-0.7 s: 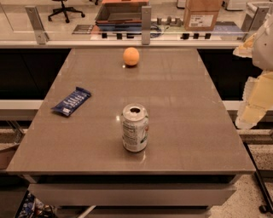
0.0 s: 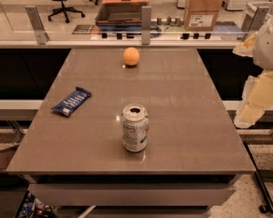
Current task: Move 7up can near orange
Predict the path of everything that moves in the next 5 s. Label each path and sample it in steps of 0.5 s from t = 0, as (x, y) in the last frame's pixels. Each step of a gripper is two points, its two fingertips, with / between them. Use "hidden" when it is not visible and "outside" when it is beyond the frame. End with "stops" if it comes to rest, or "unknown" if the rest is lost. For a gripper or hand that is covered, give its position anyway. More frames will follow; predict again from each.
robot gripper: (233, 51)/(237, 125) (218, 55)/(220, 125) (202, 59)/(203, 125) (187, 64)/(186, 127) (175, 72)/(171, 134) (162, 77)/(155, 140) (150, 79)/(139, 146) (140, 83)/(125, 152) (134, 87)/(114, 153) (125, 95)/(109, 139) (119, 100)/(108, 130)

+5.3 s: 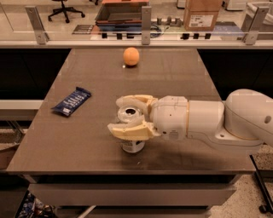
silver 7up can: (131, 129) (130, 128) (135, 116) (146, 96) (158, 69) (157, 63) (157, 56) (156, 52) (154, 55) (154, 58) (153, 59)
robot gripper: (116, 102)/(108, 126) (115, 102)/(107, 126) (122, 90)/(114, 112) (134, 69)/(125, 88) (149, 42)/(139, 57) (150, 37)/(141, 51) (151, 32)/(142, 45) (151, 30)/(142, 41) (150, 34)/(140, 44) (150, 38)/(140, 47) (150, 39)/(140, 48)

